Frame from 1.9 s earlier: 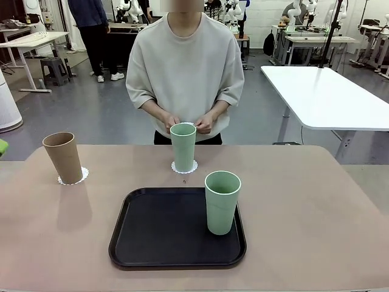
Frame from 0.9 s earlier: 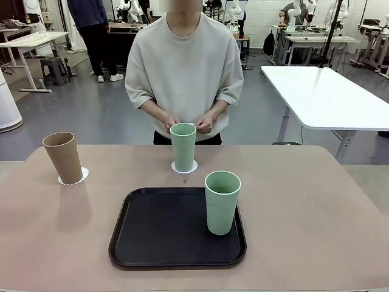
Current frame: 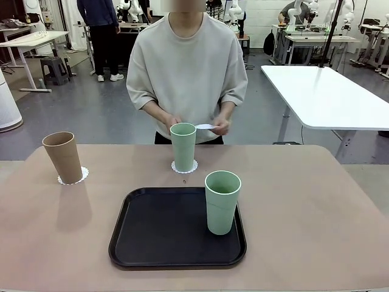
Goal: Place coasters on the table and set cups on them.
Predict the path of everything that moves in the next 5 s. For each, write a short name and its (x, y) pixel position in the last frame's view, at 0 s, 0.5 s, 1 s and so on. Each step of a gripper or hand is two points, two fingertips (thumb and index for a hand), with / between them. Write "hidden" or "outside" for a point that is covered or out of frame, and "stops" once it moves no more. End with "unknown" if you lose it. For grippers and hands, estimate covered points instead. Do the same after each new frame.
white scalloped coaster: (205, 127) (278, 165) (293, 170) stops
hand on the left: (182, 124)/(180, 130) (182, 125)/(180, 130) (182, 125)/(180, 130) (180, 125)/(179, 131) (177, 125)/(177, 133) (174, 125)/(176, 135) (166, 132)/(168, 142) (158, 141)/(158, 150) (149, 150)/(148, 159) stops
hand on the right: (213, 125)/(211, 130) (280, 161)/(287, 158) (280, 161)/(287, 156) (222, 132)/(225, 136) (201, 129)/(200, 135) (181, 126)/(175, 135) (188, 133)/(183, 141) (202, 142)/(200, 150) (215, 150)/(217, 159) (219, 152)/(221, 161) (219, 152)/(221, 161)
robot's right gripper: outside outside outside outside outside/(371, 131) (358, 160)/(333, 166) (353, 163)/(329, 170) (336, 150)/(322, 161) (289, 144)/(293, 160) (286, 168)/(302, 185) (288, 169)/(304, 186)

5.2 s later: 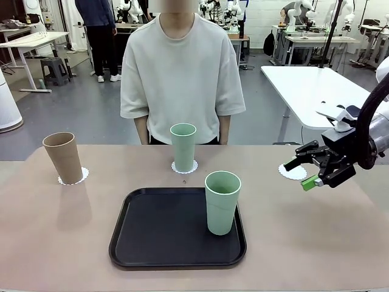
robot's right gripper: (288, 169)/(304, 186) (278, 188)/(299, 210) (266, 181)/(280, 204) (253, 185)/(266, 208) (246, 184)/(256, 205) (235, 191)/(245, 212) (229, 193)/(239, 214) (226, 196)/(236, 217) (223, 200)/(233, 221) (218, 201)/(229, 221) (212, 204)/(223, 222)

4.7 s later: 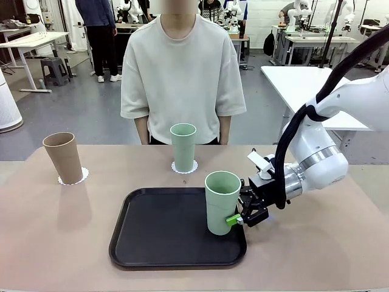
green cup: (222, 201) (222, 202) (221, 202) (232, 180) (256, 145) (273, 128) (276, 123) (287, 117) (308, 112) (319, 119) (323, 124)
robot's right gripper: (216, 201)/(227, 222) (211, 209)/(215, 217) (211, 208)/(217, 218) (217, 186)/(227, 204) (245, 146)/(252, 160) (263, 129)/(270, 141) (262, 130)/(268, 142) (275, 118)/(278, 128) (301, 112)/(301, 120) (308, 125)/(318, 137) (309, 126)/(320, 138)

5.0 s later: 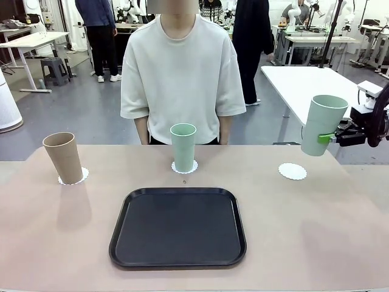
green cup: (323, 124) (320, 126) (314, 133) (308, 140) (305, 144) (302, 148) (301, 149) stops
robot's right gripper: (309, 126)/(320, 138) (307, 128)/(317, 140) (301, 133)/(309, 144) (297, 142)/(305, 152) (292, 146)/(300, 155) (291, 148)/(299, 157) (291, 149)/(299, 157) (291, 151)/(299, 159) stops

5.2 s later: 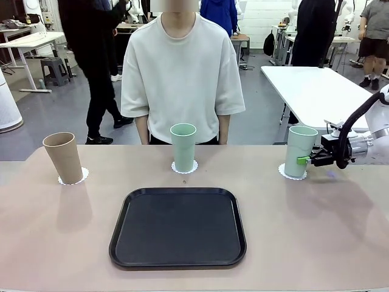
robot's right gripper: (290, 152)/(298, 160) (289, 152)/(297, 161) (290, 152)/(298, 162) (291, 153)/(300, 163) (292, 155)/(301, 166) (293, 156)/(302, 166) (298, 159)/(307, 168) (309, 160)/(317, 169) (330, 141)/(337, 148) (335, 122)/(334, 130) (343, 113)/(334, 119)

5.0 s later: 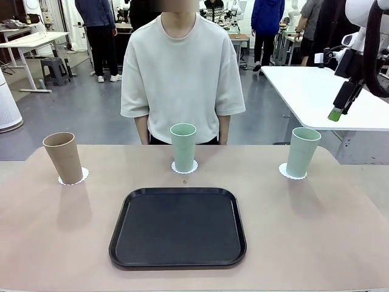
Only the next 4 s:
robot's right gripper: (343, 113)/(334, 119) (342, 114)/(333, 121) (342, 114)/(333, 121) (341, 112)/(329, 117) (355, 138)/(326, 136) (353, 121)/(338, 104) (380, 136)/outside outside outside

